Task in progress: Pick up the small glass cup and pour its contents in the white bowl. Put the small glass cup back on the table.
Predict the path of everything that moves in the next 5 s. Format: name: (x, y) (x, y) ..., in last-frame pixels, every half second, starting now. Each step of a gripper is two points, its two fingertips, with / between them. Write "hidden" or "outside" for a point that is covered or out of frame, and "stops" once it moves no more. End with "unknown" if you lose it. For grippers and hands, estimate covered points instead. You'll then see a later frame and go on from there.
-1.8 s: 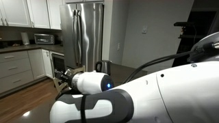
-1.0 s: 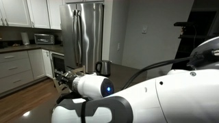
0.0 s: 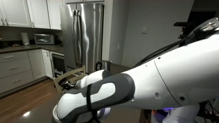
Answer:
small clear glass cup: hidden hidden hidden (56, 96) (46, 96) (43, 97) (38, 101) (31, 108) (24, 114) hidden hidden
gripper: (73, 95)/(63, 89) (73, 99)/(64, 92) (70, 100)/(61, 91) (63, 101)/(54, 91) (46, 105)/(37, 92) (45, 105)/(37, 91) (42, 109)/(34, 94) outside/(18, 109) outside/(9, 113) outside outside

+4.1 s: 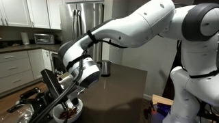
gripper: outside/(9, 114) outside outside outside outside outside outside outside outside outside outside

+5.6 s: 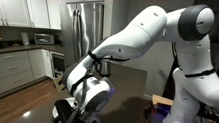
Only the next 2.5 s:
gripper: outside outside outside outside/(67, 118) (75, 118)/(62, 105) (71, 106)/(60, 92)

